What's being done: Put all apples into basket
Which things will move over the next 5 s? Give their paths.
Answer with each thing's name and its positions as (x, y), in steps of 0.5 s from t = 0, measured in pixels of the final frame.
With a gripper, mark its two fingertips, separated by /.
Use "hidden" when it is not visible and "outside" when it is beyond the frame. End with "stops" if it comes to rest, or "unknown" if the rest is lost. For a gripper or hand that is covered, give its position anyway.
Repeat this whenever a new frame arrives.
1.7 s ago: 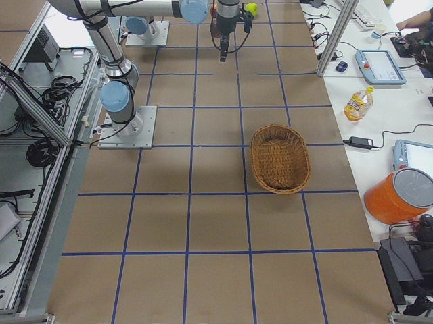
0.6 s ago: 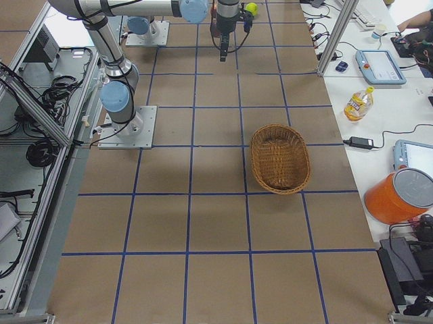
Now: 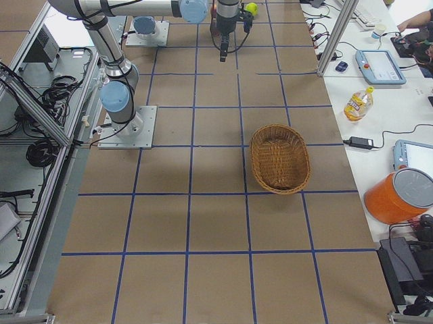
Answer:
dark red apple: (216, 30) (216, 30) hidden hidden hidden (237, 61) (237, 65) stops
robot's left gripper: (220, 9)/(220, 17) (215, 18)/(214, 25) (215, 22)/(215, 27) (221, 21)/(223, 27) (228, 36)/(232, 41) (234, 55)/(238, 60) (234, 58)/(238, 64) (240, 39)/(245, 47) (240, 5)/(241, 13) outside outside
robot's right gripper: (224, 47)/(223, 61) (224, 47)/(223, 61) (223, 48)/(222, 62) (223, 48)/(222, 62) (223, 49)/(223, 63) (223, 50)/(222, 64) (222, 53)/(221, 67) (226, 57)/(224, 71) (234, 55)/(232, 69) (237, 48)/(234, 60) (237, 51)/(234, 62)

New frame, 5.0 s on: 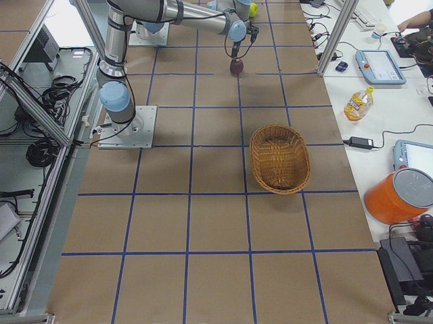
dark red apple: (237, 66) (237, 66) (237, 66) (246, 68) (259, 71) (268, 107) (272, 139) (275, 160) (277, 171) stops
red-yellow apple: hidden hidden (216, 11) (218, 11) (221, 10) (228, 28) (231, 46) (232, 60) (234, 66) stops
robot's left gripper: outside outside/(219, 6) (216, 7)/(215, 14) (217, 5)/(216, 11) (220, 9)/(221, 16) (227, 24)/(230, 32) (231, 49)/(234, 56) (231, 61)/(234, 69) (233, 57)/(236, 66) (237, 38)/(238, 47) (237, 6)/(236, 14)
robot's right gripper: (237, 51)/(234, 62) (238, 57)/(234, 67) (238, 60)/(236, 70) (242, 57)/(239, 66) (261, 65)/(256, 74) (270, 99)/(267, 112) (275, 140)/(276, 155) (277, 160)/(279, 174) (277, 163)/(280, 177) (276, 163)/(279, 179) (272, 141)/(275, 158)

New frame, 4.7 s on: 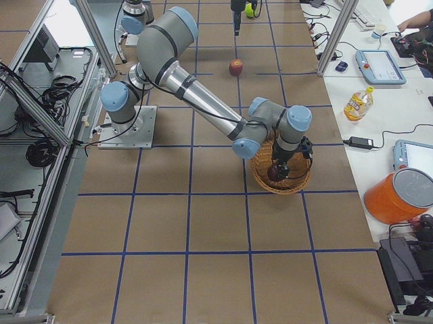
red-yellow apple: (235, 67) (235, 67) (235, 67) (235, 67) (235, 67) (237, 66) (238, 65) (241, 64) (249, 84) (258, 110) (266, 132)
green apple: (251, 9) hidden hidden hidden (251, 9) (251, 10) (251, 11) hidden hidden hidden (231, 65)
robot's left gripper: (237, 25)/(237, 33) outside/(236, 5) outside outside/(246, 2) (255, 2)/(248, 9) (255, 5)/(249, 11) (257, 4)/(251, 11) (254, 13)/(252, 20) (247, 35)/(249, 43) (234, 55)/(236, 64) (231, 59)/(233, 68)
robot's right gripper: (274, 160)/(278, 177) (271, 117)/(273, 134) (260, 70)/(259, 83) (248, 53)/(244, 66) (243, 53)/(239, 65) (240, 59)/(236, 70) (238, 63)/(234, 73) (243, 59)/(240, 69) (254, 63)/(250, 74) (262, 97)/(260, 109) (267, 131)/(267, 144)

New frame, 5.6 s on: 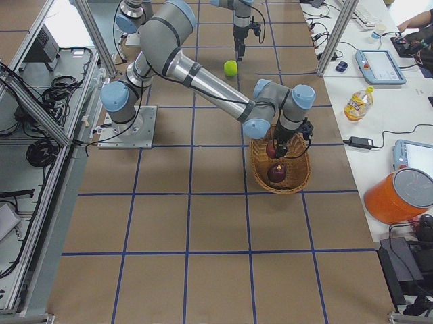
red-yellow apple: (274, 149) (273, 153) (271, 156) stops
robot's left gripper: (237, 50)/(240, 59) (237, 21)/(240, 30) outside outside stops
robot's right gripper: (275, 144)/(276, 157) (272, 148)/(274, 161) (271, 152)/(274, 165) (269, 150)/(272, 166) (266, 126)/(268, 143) (262, 87)/(261, 101) (251, 62)/(250, 76) (243, 54)/(242, 66) (236, 57)/(236, 69) (233, 60)/(233, 71) (231, 61)/(232, 73)

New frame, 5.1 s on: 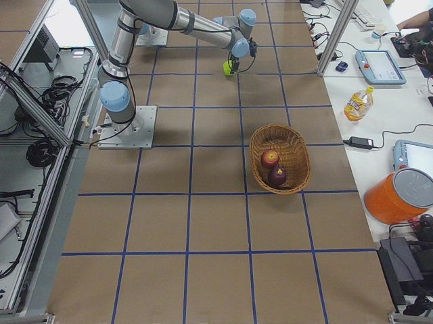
green apple: (230, 68) (231, 66) (243, 73) (259, 88) (265, 110) (270, 133) (271, 138) (272, 141) stops
robot's right gripper: (231, 62)/(231, 73) (230, 63)/(231, 73) (243, 61)/(242, 72) (264, 87)/(262, 100) (272, 116)/(272, 130) (273, 130)/(273, 144) (272, 132)/(273, 148) (270, 123)/(271, 139) (264, 86)/(263, 101) (244, 56)/(240, 71) (233, 41)/(231, 55)

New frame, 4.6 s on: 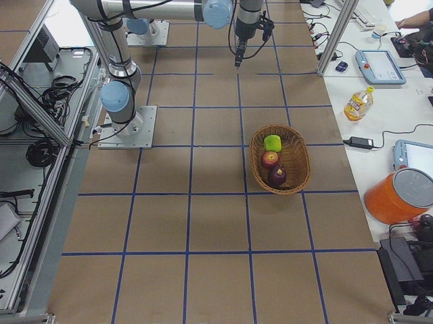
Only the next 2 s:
robot's right gripper: (241, 53)/(238, 67) (233, 40)/(231, 54) (233, 42)/(230, 55) stops

